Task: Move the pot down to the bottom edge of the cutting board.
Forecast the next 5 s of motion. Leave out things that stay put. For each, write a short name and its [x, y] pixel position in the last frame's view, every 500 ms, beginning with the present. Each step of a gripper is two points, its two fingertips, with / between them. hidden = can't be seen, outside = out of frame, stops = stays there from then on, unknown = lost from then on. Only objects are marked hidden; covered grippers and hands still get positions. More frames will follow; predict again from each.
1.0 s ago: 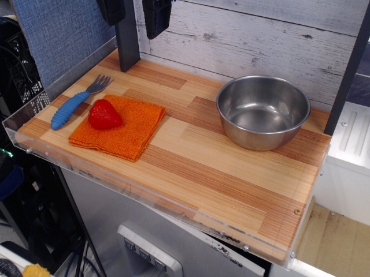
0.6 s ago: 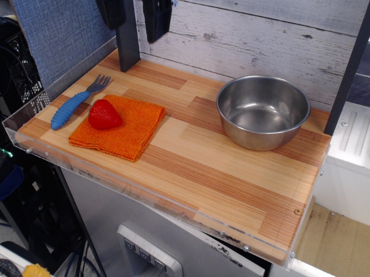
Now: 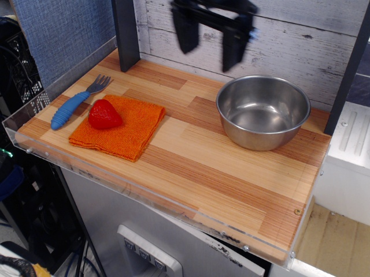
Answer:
stainless steel pot: [263, 113] [263, 113] [263, 113] [263, 113] [263, 113] [248, 113] [230, 111] [198, 81] [198, 57] [193, 106] [188, 155]
black robot gripper: [187, 53]/[227, 71] [228, 72]/[265, 93] [269, 92]/[303, 116] [261, 111]/[294, 136] [253, 129]/[284, 156] [259, 139]/[271, 151] [249, 132]/[258, 140] [221, 92]/[231, 99] [223, 69]/[234, 76] [214, 125]/[224, 133] [206, 180]/[214, 189]

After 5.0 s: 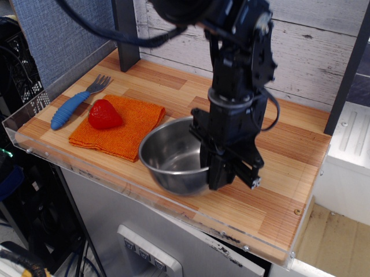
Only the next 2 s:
black robot gripper: [206, 180]/[214, 189] [202, 186]/[212, 197] [199, 168]/[222, 199] [160, 111]/[194, 134] [120, 55]/[166, 70]

